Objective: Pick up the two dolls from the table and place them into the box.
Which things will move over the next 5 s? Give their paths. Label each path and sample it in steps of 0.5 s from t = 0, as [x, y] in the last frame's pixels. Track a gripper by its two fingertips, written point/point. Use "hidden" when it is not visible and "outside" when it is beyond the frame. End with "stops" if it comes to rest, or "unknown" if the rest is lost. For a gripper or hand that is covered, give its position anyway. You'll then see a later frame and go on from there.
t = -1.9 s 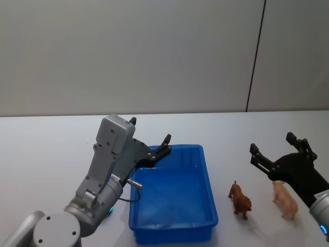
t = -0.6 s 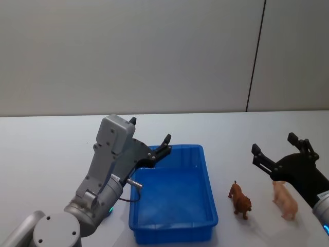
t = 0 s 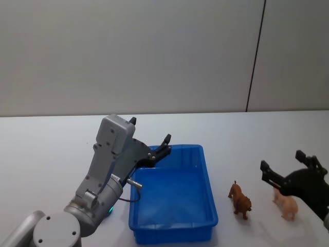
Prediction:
pink toy pig: [285, 200] [285, 200] [285, 200] [285, 200] [285, 200] [285, 200] [284, 197] [276, 168] [235, 159] [194, 150] [177, 206]
robot's right gripper: [262, 163]/[295, 153] [272, 184]/[305, 174] [276, 198]/[309, 189] [275, 201]/[307, 194] [274, 205]/[304, 200] [273, 205]/[295, 201] [277, 201]/[289, 199] [268, 174]/[280, 171] [236, 153]/[247, 149] [189, 158]/[199, 153] [162, 167]/[183, 155]

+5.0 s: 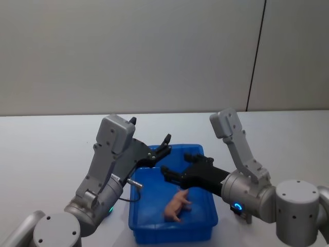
brown toy lion: [240, 200] [240, 200] [240, 200] [240, 200] [240, 200] [240, 200] [240, 200] [240, 200] [239, 188] [226, 161] [206, 164]
robot's right gripper: [162, 167]/[183, 155] [176, 171]/[203, 155] [202, 182]/[231, 167] [221, 192]/[251, 178] [233, 203]/[263, 191] [234, 206]/[263, 195] [228, 205]/[256, 194] [228, 203]/[246, 196] [231, 191]/[244, 186] [221, 164]/[234, 158] [189, 157]/[201, 150]

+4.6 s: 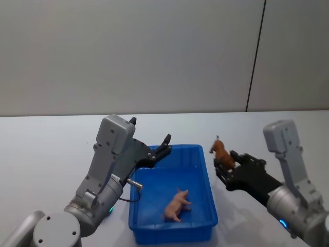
brown toy lion: [223, 155] [202, 166] [182, 178] [170, 185] stops
robot's left gripper: [133, 119]/[165, 135] [133, 119]/[165, 135] [133, 119]/[165, 135] [133, 119]/[165, 135] [132, 120]/[164, 136] [109, 126]/[143, 141] [85, 143]/[118, 157] [78, 163]/[110, 177] [78, 180]/[108, 193] [83, 188]/[112, 201] [86, 195]/[114, 206]
robot's right gripper: [216, 160]/[229, 153] [183, 159]/[197, 151] [171, 169]/[197, 152] [194, 175]/[221, 157] [212, 180]/[240, 163] [217, 182]/[245, 165] stops

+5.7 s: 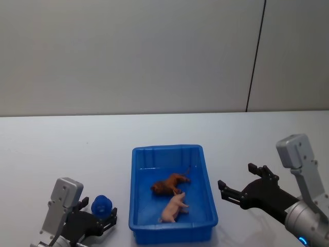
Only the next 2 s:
round blue toy: [102, 207] [103, 205] [106, 189] [124, 164] [142, 192]
robot's left gripper: [85, 199]/[113, 210] [94, 201]/[109, 208] [97, 187]/[110, 192] [116, 156]/[126, 162] [139, 146]/[159, 159]

